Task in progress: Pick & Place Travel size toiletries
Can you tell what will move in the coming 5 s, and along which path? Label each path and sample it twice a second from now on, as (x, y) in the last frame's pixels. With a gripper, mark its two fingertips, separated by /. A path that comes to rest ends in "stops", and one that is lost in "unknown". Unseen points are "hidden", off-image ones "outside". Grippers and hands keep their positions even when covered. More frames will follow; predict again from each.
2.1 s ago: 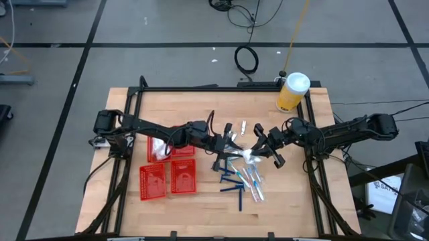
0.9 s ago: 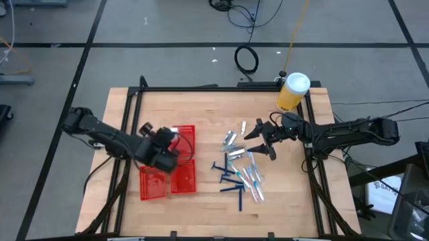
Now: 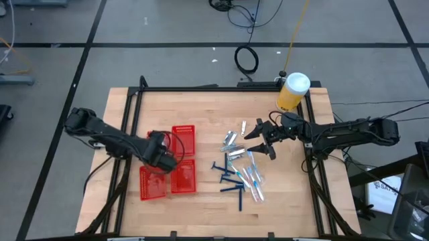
silver nail clipper: (243, 128) (243, 128) (243, 128) (243, 128) (243, 128) hidden hidden hidden hidden hidden (228, 127)
robot's left gripper: (151, 146)/(152, 146) (155, 148)/(156, 149) (154, 147)/(157, 148) (144, 139)/(156, 143) (148, 126)/(160, 133) (170, 120)/(178, 133) (175, 116)/(180, 129) (172, 108)/(179, 119) (177, 108)/(185, 118) (193, 106)/(200, 117) (220, 118)/(221, 132)
robot's right gripper: (247, 149)/(244, 139) (247, 149)/(244, 139) (247, 149)/(244, 139) (247, 149)/(244, 139) (247, 150)/(244, 140) (245, 130)/(251, 121) (241, 128)/(248, 121) (245, 131)/(251, 125) (247, 129)/(248, 127) (232, 121)/(233, 120) (229, 129)/(229, 127)

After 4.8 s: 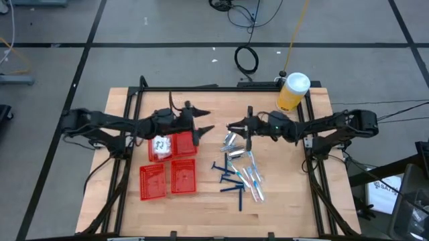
silver nail clipper: (228, 127) (229, 129) (228, 129) (227, 129) (215, 121) hidden hidden hidden (194, 144) stops
robot's left gripper: (213, 114)/(216, 127) (231, 120)/(232, 134) (232, 124)/(232, 132) (231, 126)/(231, 127) (197, 127)/(197, 128) (185, 132)/(187, 133) (182, 136)/(187, 139) (183, 129)/(189, 135) (192, 112)/(198, 120) stops
robot's right gripper: (228, 127)/(228, 125) (229, 130)/(229, 128) (229, 131)/(229, 129) (229, 135)/(229, 129) (236, 132)/(238, 122) (238, 132)/(241, 123) (239, 133)/(241, 123) (240, 139)/(242, 129) (238, 160)/(238, 151) (238, 163)/(237, 155) (239, 161)/(238, 155)

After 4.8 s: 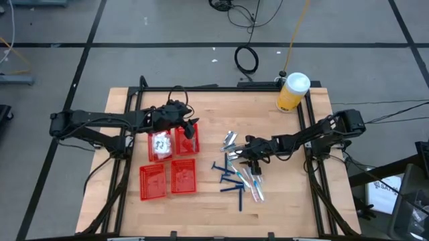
silver nail clipper: (235, 157) (233, 157) (232, 153) (232, 140) (232, 131) (232, 133) (232, 133) (232, 133) (232, 133) (219, 124) hidden
robot's left gripper: (193, 110)/(199, 118) (192, 111)/(199, 119) (193, 111)/(199, 119) (208, 115)/(212, 125) (231, 127)/(231, 139) (231, 123)/(232, 135) (233, 123)/(234, 135) (237, 124)/(238, 136) (238, 130)/(238, 131) (219, 121)/(220, 122) (187, 132)/(188, 133)
robot's right gripper: (239, 163)/(238, 156) (238, 160)/(237, 155) (237, 154)/(237, 153) (231, 130)/(231, 130) (235, 131)/(235, 130) (235, 132)/(235, 131) (235, 131)/(235, 130) (234, 132)/(234, 131) (234, 131)/(234, 130) (234, 130)/(236, 123) (235, 130)/(236, 121)

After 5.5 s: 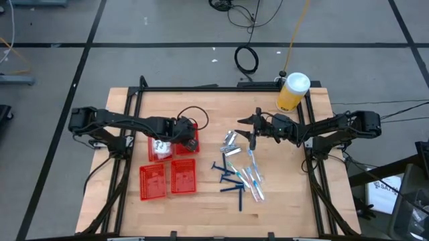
silver nail clipper: (233, 152) (233, 152) (233, 152) (232, 153) (231, 156) (231, 157) (231, 157) (231, 147) (229, 132) (230, 133) (236, 128)
robot's left gripper: (185, 135)/(189, 137) (183, 130)/(191, 137) (205, 110)/(211, 120) (206, 106)/(212, 116) (205, 108)/(211, 118) (205, 108)/(210, 118) (204, 108)/(210, 118) (204, 109)/(210, 118) (204, 109)/(210, 119) (216, 115)/(219, 126) (220, 111)/(222, 123)
robot's right gripper: (235, 129)/(236, 121) (236, 136)/(238, 128) (242, 154)/(241, 146) (238, 156)/(238, 148) (239, 162)/(238, 154) (237, 161)/(236, 153) (236, 159)/(236, 157) (234, 149)/(234, 147) (231, 135)/(231, 133) (231, 136)/(231, 134) (240, 127)/(240, 125)

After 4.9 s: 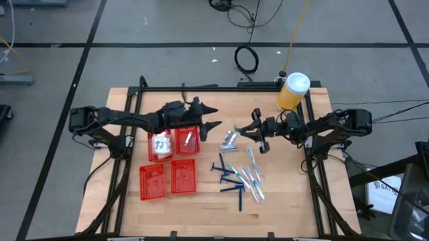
silver nail clipper: (237, 129) (236, 127) (235, 128) (234, 129) (233, 129) (229, 125) hidden hidden hidden (186, 137) (186, 137)
robot's left gripper: (219, 111)/(222, 122) (233, 121)/(234, 134) (238, 124)/(239, 138) (238, 125)/(239, 135) (238, 131)/(238, 133) (224, 121)/(224, 122) (182, 130)/(183, 131) (185, 135)/(189, 139) (187, 131)/(193, 140) (204, 117)/(210, 127) (204, 115)/(210, 125)
robot's right gripper: (240, 131)/(240, 129) (239, 130)/(238, 128) (238, 131)/(238, 129) (236, 135)/(236, 132) (236, 135)/(236, 132) (233, 133)/(234, 123) (233, 132)/(234, 123) (233, 132)/(234, 123) (233, 146)/(233, 137) (237, 152)/(237, 145) (234, 155)/(233, 151)

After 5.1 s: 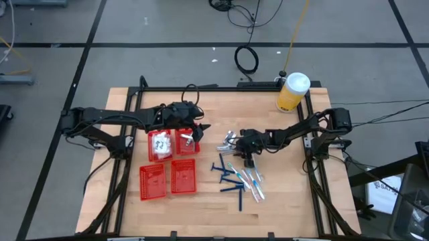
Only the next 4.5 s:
silver nail clipper: (229, 152) (229, 151) (235, 132) (237, 123) (237, 130) (234, 133) (231, 135) (231, 133) (216, 122) hidden
robot's left gripper: (204, 114)/(210, 125) (204, 114)/(210, 125) (205, 116)/(211, 127) (217, 114)/(221, 127) (234, 123)/(235, 138) (234, 122)/(236, 137) (235, 125)/(236, 136) (235, 130)/(235, 132) (220, 118)/(221, 120) (194, 129)/(195, 130)
robot's right gripper: (234, 155)/(234, 151) (235, 151)/(235, 150) (236, 133)/(236, 132) (241, 126)/(241, 125) (240, 132)/(240, 131) (238, 136)/(237, 136) (235, 136)/(235, 135) (234, 136)/(234, 135) (233, 134)/(233, 126) (233, 132)/(234, 123)

